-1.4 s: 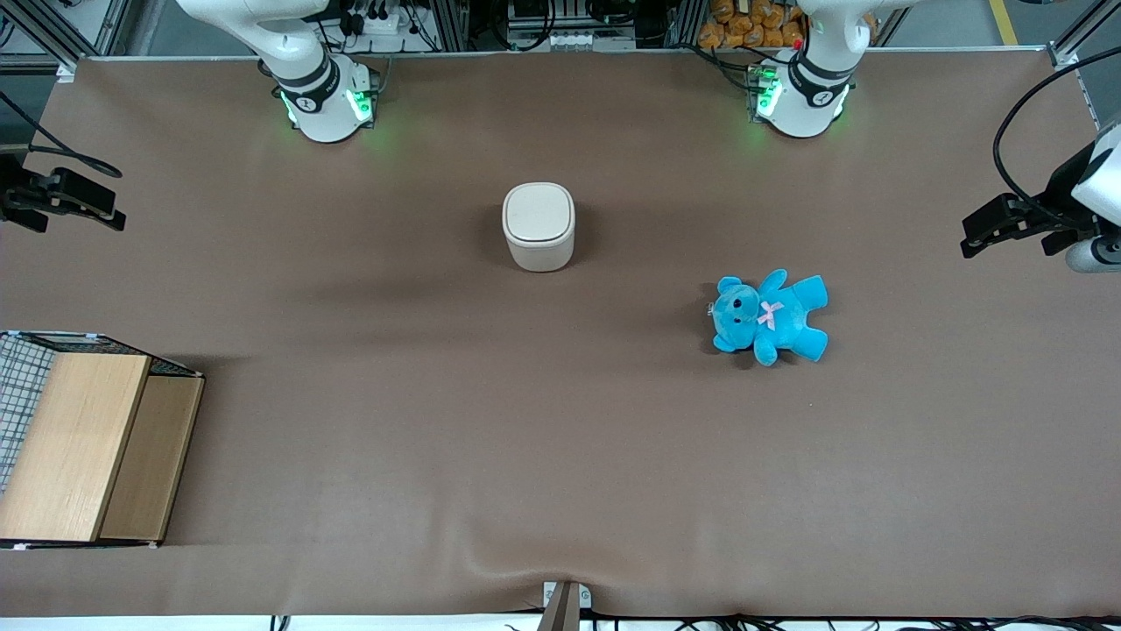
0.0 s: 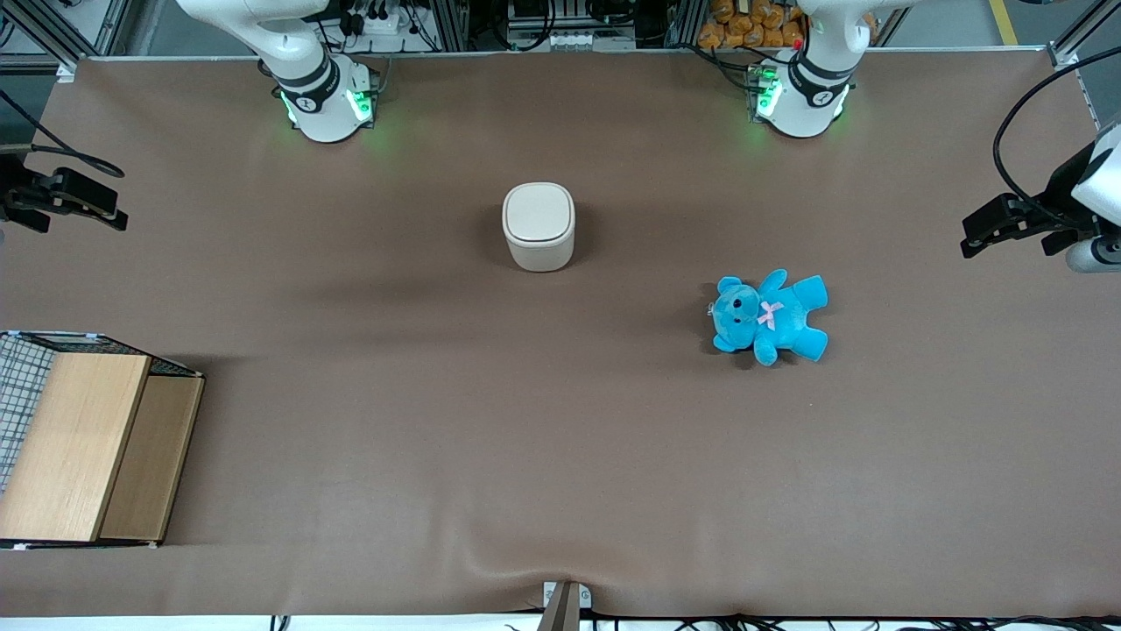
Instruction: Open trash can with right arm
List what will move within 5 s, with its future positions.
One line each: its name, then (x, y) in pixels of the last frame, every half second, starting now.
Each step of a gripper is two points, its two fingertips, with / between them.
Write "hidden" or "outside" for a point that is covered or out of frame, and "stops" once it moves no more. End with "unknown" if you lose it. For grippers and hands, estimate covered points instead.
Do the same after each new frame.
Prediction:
gripper: (52, 226)/(123, 224) (52, 226)/(124, 224) (69, 224)/(137, 220) (170, 208)/(226, 207) (276, 201)/(330, 202) (346, 205)/(396, 208) (431, 209)/(455, 212) (497, 214)/(497, 214) (517, 211)/(517, 211) (523, 221)/(524, 221) (513, 212)/(513, 212)

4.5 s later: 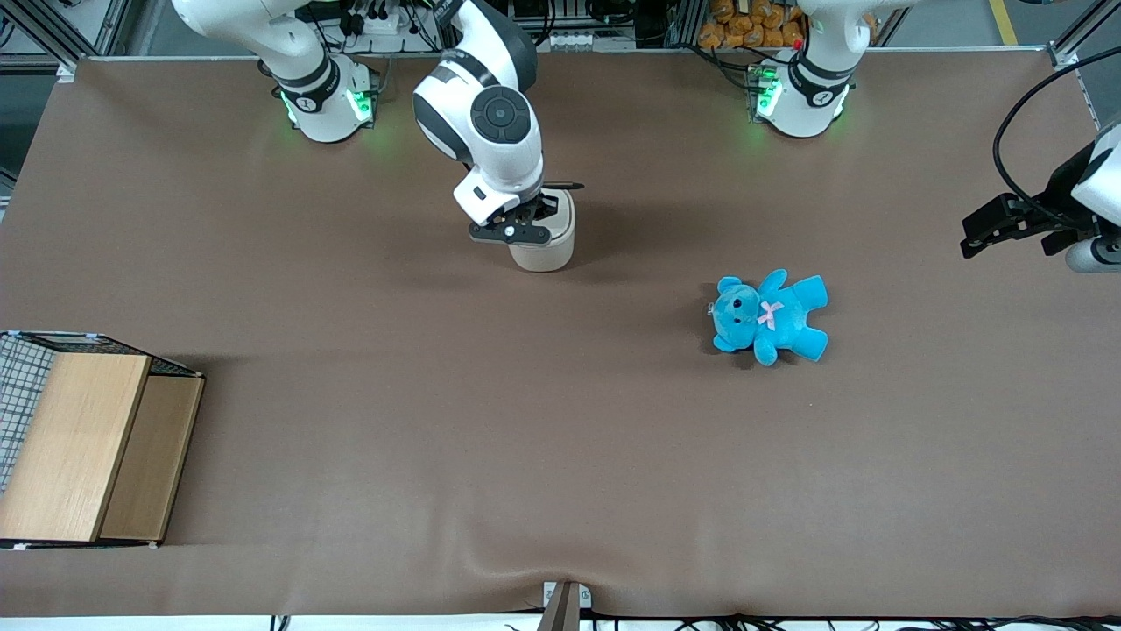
gripper: (523, 221)/(523, 221) (513, 212)/(513, 212) (514, 216)/(514, 216) (515, 217)/(515, 217) (518, 207)/(519, 207) (536, 182)/(540, 183) (481, 182)/(523, 193) (378, 213)/(435, 230) (260, 242)/(324, 251) (132, 251)/(199, 248) (69, 201)/(142, 201)

